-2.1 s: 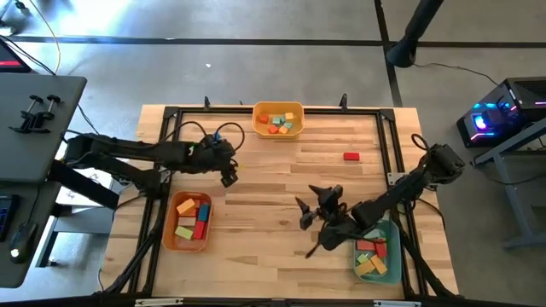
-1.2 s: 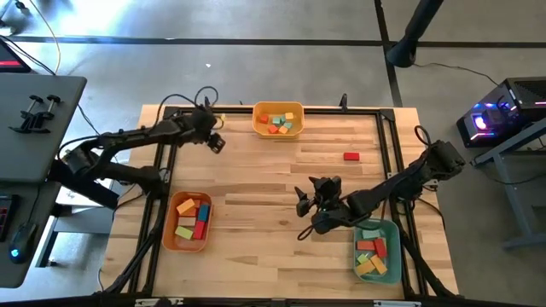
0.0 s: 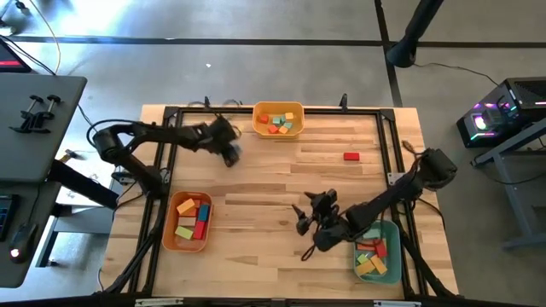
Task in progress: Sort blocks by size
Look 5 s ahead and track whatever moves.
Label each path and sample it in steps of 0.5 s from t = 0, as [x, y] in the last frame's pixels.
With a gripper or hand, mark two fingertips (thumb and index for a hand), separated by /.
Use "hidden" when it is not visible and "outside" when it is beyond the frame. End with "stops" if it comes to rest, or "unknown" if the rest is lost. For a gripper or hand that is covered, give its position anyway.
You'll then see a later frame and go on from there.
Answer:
blue rectangular block: [235, 149] [267, 193] [271, 217] [271, 217] [283, 224] [315, 240] hidden hidden hidden [359, 255] [359, 255]
robot's left gripper: [231, 150]/[232, 152] [274, 189]/[273, 193] [274, 216]/[273, 220] [273, 215]/[272, 219] [274, 212]/[272, 221] [276, 205]/[273, 220] [275, 207]/[272, 222] [275, 208]/[272, 223] [276, 202]/[273, 217] [276, 196]/[274, 210] [277, 192]/[275, 206]
robot's right gripper: [292, 204]/[304, 193] [285, 228]/[294, 210] [273, 233]/[279, 212] [266, 227]/[271, 207] [268, 221]/[270, 212] [308, 242]/[310, 233] [358, 247]/[364, 244] [362, 254]/[373, 250] [346, 223]/[358, 218] [349, 172]/[360, 167] [348, 154]/[353, 152]

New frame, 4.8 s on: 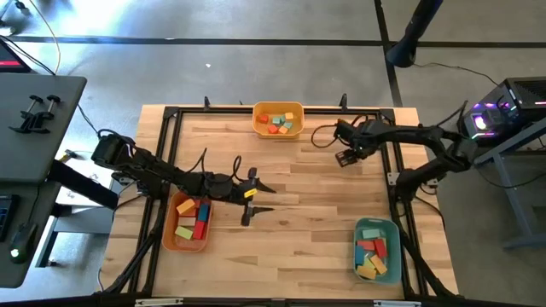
red rectangular block: [352, 156] [352, 156] hidden hidden hidden hidden [322, 203] [347, 234] hidden [369, 252] [369, 252]
robot's left gripper: [276, 194]/[275, 208] [275, 202]/[273, 216] [274, 209]/[271, 224] [275, 203]/[272, 218] [274, 205]/[271, 220] [274, 205]/[271, 220] [274, 206]/[271, 220] [273, 207]/[271, 222] [272, 214]/[268, 228] [274, 206]/[272, 221] [253, 158]/[255, 171]
robot's right gripper: [353, 160]/[361, 157] [339, 163]/[341, 163] [317, 186]/[317, 186] [332, 176]/[335, 165] [336, 175]/[337, 163] [334, 179]/[336, 172] [317, 207]/[320, 201] [355, 251]/[361, 248] [366, 249]/[379, 246] [348, 222]/[361, 215] [297, 200]/[300, 187]

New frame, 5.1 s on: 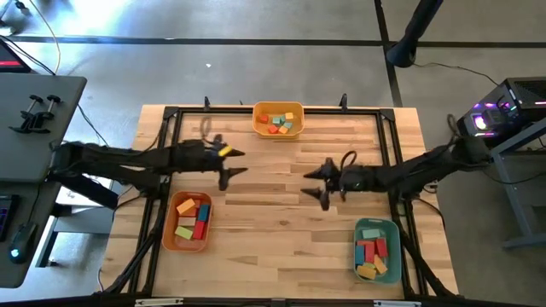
robot's left gripper: [247, 155]/[249, 168] [221, 152]/[223, 164] [213, 154]/[214, 167] [212, 156]/[214, 169] [214, 161]/[215, 173] [217, 165]/[216, 179] [218, 167]/[218, 180] [218, 167]/[218, 180] [218, 167]/[218, 179] [216, 174]/[213, 188] [216, 174]/[214, 187]
robot's right gripper: [300, 191]/[302, 179] [322, 190]/[321, 179] [332, 188]/[331, 185] [340, 184]/[340, 184] stops

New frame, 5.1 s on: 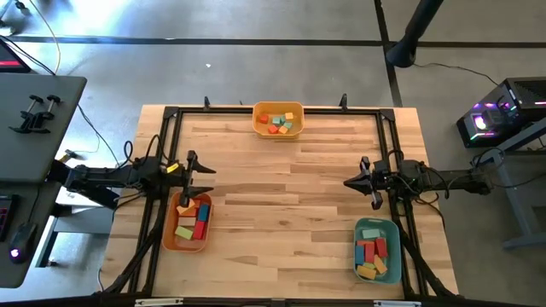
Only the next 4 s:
human hand: outside outside outside outside outside outside outside [4, 259]/[13, 254] [15, 229]/[29, 227]
robot's right gripper: [344, 183]/[344, 183] [344, 183]/[344, 183] [343, 173]/[343, 172] stops

